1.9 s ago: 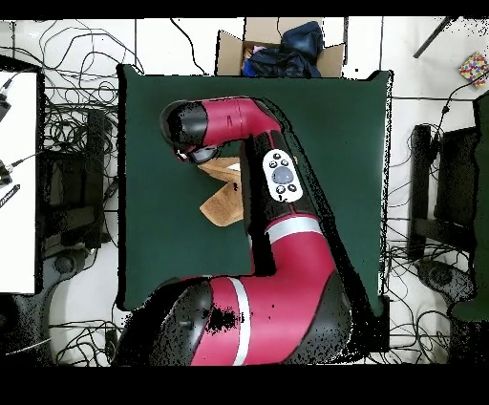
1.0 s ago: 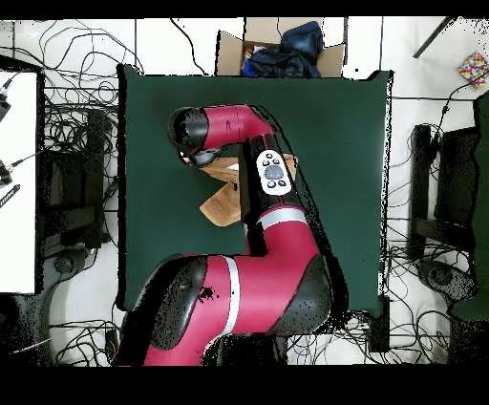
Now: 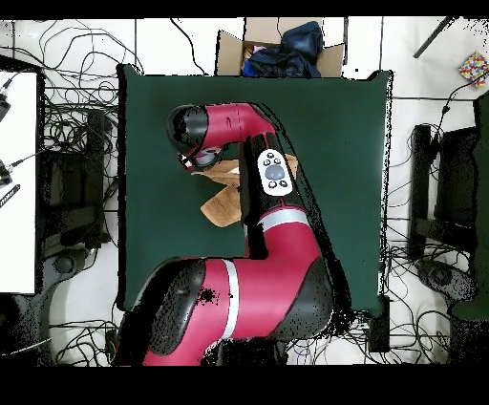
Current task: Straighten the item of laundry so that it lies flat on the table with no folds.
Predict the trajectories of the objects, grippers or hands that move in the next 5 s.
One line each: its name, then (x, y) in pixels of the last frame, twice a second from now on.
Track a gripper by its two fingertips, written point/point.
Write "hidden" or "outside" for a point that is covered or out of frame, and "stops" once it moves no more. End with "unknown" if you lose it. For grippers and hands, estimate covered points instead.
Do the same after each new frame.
tan towel: (246, 187) (247, 188) (248, 188) (248, 189) (249, 190) (251, 190) (257, 190) (260, 186) (271, 169) (325, 148) (326, 134)
gripper: (196, 169)/(208, 162) (200, 170)/(211, 164) (202, 174)/(213, 168) (202, 179)/(213, 173) (207, 179)/(207, 179) (209, 180)/(209, 180) (232, 172)/(232, 172) (266, 157)/(266, 157) (300, 156)/(300, 156) (345, 142)/(345, 142) (362, 130)/(362, 130)

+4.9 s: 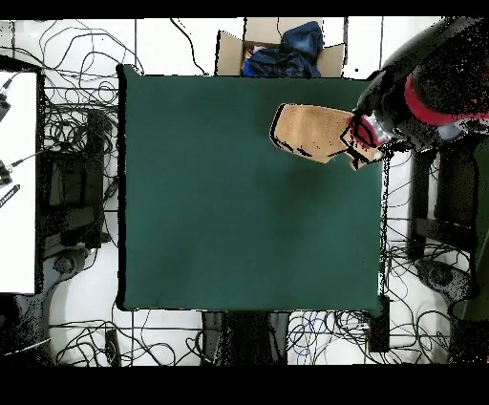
tan towel: (325, 135) (329, 131) (329, 128) (350, 103) (373, 74) (396, 48) (381, 46) (339, 40) (309, 40) (334, 43) (323, 48)
gripper: (360, 132)/(360, 132) (363, 123)/(363, 123) (374, 112)/(374, 112) (396, 83)/(396, 83) (438, 39)/(438, 39) outside outside outside (342, 6)/(342, 6) (352, 27)/(352, 27) (338, 40)/(338, 40)

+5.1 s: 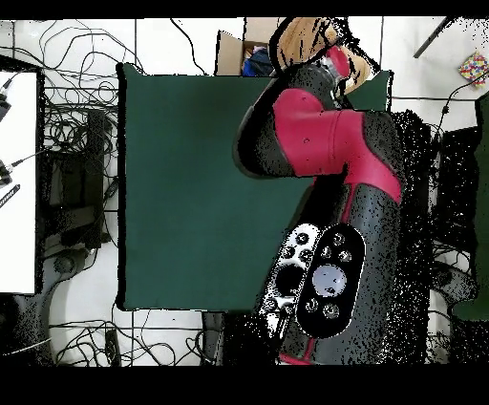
tan towel: (320, 49) (306, 60) (297, 75) (294, 83) (294, 98) (293, 116) (290, 124) (287, 131) (285, 136) (283, 141) (280, 145)
gripper: (333, 43)/(333, 43) (317, 58)/(317, 58) (311, 79)/(311, 79) (305, 91)/(305, 91) (302, 107)/(302, 107) (299, 120)/(299, 120) (285, 127)/(285, 127) (276, 136)/(276, 136) (272, 148)/(272, 148) (263, 162)/(263, 162) (251, 177)/(251, 177)

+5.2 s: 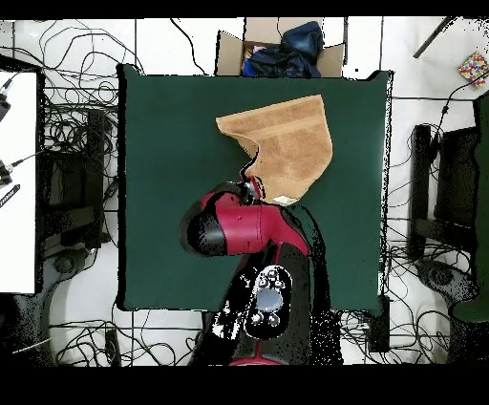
tan towel: (280, 147) (276, 151) (273, 154) (268, 157) (261, 163) (254, 168) (249, 177) (244, 186) (244, 186) (243, 187) (241, 189)
gripper: (246, 182)/(246, 182) (234, 188)/(234, 188) (223, 194)/(223, 194) (216, 207)/(216, 207) (203, 213)/(203, 213) (195, 213)/(195, 213) (195, 229)/(195, 229) (193, 232)/(193, 232) (190, 234)/(190, 234) (189, 234)/(189, 234) (190, 239)/(190, 239)

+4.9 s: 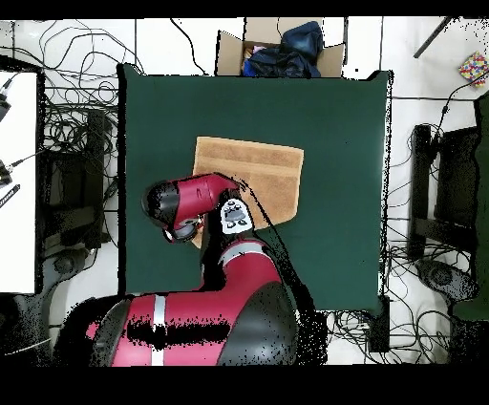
gripper: (189, 237)/(189, 237) (191, 246)/(191, 246) (188, 246)/(194, 242) (185, 248)/(197, 242) (196, 232)/(208, 226) (227, 195)/(241, 189) (255, 160)/(270, 155) (261, 146)/(275, 143) (256, 132)/(271, 130) (243, 130)/(257, 127) (228, 130)/(242, 127)

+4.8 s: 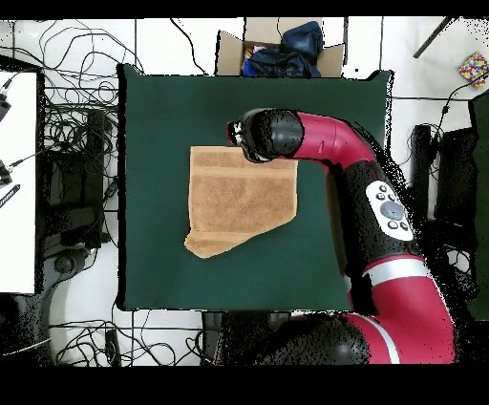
gripper: (233, 131)/(247, 128) (217, 126)/(230, 123) (212, 123)/(225, 120) (212, 133)/(225, 129) (208, 153)/(220, 150) (209, 155)/(221, 152) (211, 154)/(223, 151) (208, 153)/(220, 150) (203, 146)/(216, 143) (194, 146)/(206, 142) (182, 148)/(194, 145)

